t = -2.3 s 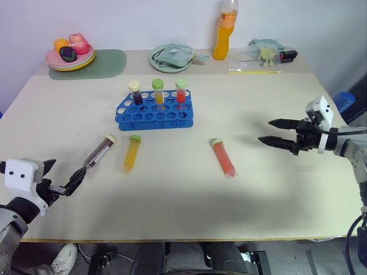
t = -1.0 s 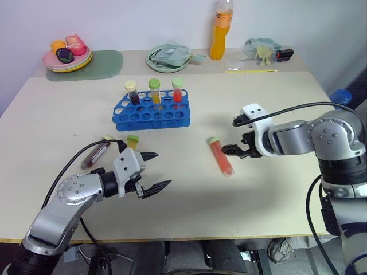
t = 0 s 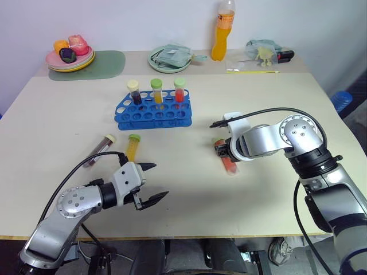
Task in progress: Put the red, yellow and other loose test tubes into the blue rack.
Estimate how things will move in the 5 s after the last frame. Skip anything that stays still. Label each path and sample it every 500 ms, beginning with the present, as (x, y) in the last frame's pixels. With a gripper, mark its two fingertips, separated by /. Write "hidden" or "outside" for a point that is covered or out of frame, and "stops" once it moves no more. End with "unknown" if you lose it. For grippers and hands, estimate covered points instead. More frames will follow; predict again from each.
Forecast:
red test tube with green cap: (225, 156) (200, 116) (180, 96) (178, 98) (175, 99) (175, 103) (176, 108) (178, 108) stops
left gripper: (157, 165)/(169, 191) (133, 143)/(154, 160) (116, 126)/(143, 135) (117, 125)/(144, 134) (120, 127)/(147, 136) (122, 127)/(149, 137) (123, 127)/(150, 137) (117, 131)/(142, 136) (112, 135)/(133, 136) (120, 140)/(143, 143) (125, 145)/(139, 147)
right gripper: (217, 151)/(229, 148) (192, 113)/(205, 110) (173, 93)/(186, 91) (171, 93)/(183, 91) (168, 93)/(181, 91) (166, 95)/(180, 90) (163, 97)/(182, 89) (172, 118)/(182, 102) (179, 149)/(179, 123) (177, 158)/(177, 131) (175, 159)/(176, 132)

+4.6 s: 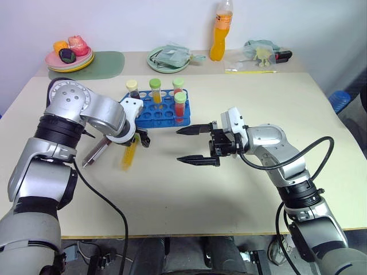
yellow test tube with green cap: (131, 154) (131, 151) (128, 124) (126, 97) (135, 88) (153, 100) (157, 100) stops
left gripper: (122, 141)/(145, 144) (126, 146)/(138, 147) (123, 120)/(135, 120) (120, 94)/(133, 93) (131, 83)/(142, 81) (147, 93)/(159, 93) (152, 93)/(164, 93) stops
right gripper: (176, 159)/(176, 132) (175, 159)/(175, 132) (175, 150)/(180, 129) (176, 142)/(185, 126) (175, 136)/(186, 123) (175, 132)/(186, 119) (177, 134)/(189, 120) stops

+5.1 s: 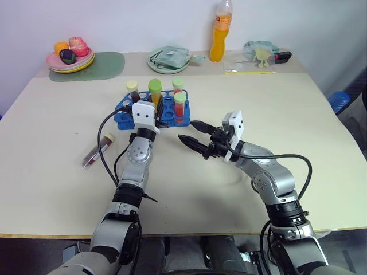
yellow test tube with green cap: (156, 101) (156, 102) (156, 106) (154, 108) (157, 108) stops
dark brown test tube with cream cap: (99, 151) (99, 151) (99, 151) (99, 151) (99, 151) (99, 151) (89, 109) (89, 80) (124, 92) (136, 99) (135, 100)
left gripper: (150, 95)/(162, 95) (150, 96)/(163, 96) (146, 98)/(161, 100) (123, 99)/(147, 108) (103, 124)/(123, 132) (88, 144)/(104, 151) (82, 107)/(96, 111) (84, 82)/(96, 81) (120, 92)/(132, 91) (131, 96)/(143, 96) (130, 98)/(142, 97)
right gripper: (178, 135)/(189, 121) (178, 135)/(189, 121) (178, 135)/(190, 121) (179, 138)/(190, 123) (178, 153)/(183, 133) (176, 166)/(178, 141) (174, 160)/(178, 136) (170, 148)/(178, 127) (170, 139)/(179, 120) (173, 139)/(183, 121) (173, 140)/(183, 121)

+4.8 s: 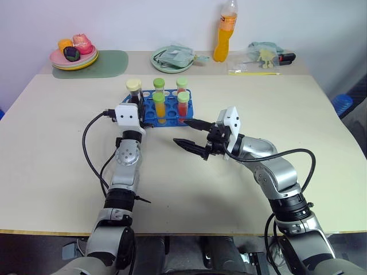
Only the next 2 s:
dark brown test tube with cream cap: (136, 99) (135, 101) (135, 103) (135, 108) (135, 108)
left gripper: (130, 97)/(142, 96) (130, 99)/(142, 99) (130, 101)/(142, 101) (125, 99)/(152, 105) (69, 140)/(98, 148)
right gripper: (173, 139)/(183, 121) (173, 140)/(183, 122) (173, 140)/(183, 122) (173, 141)/(183, 123) (235, 132)/(245, 117)

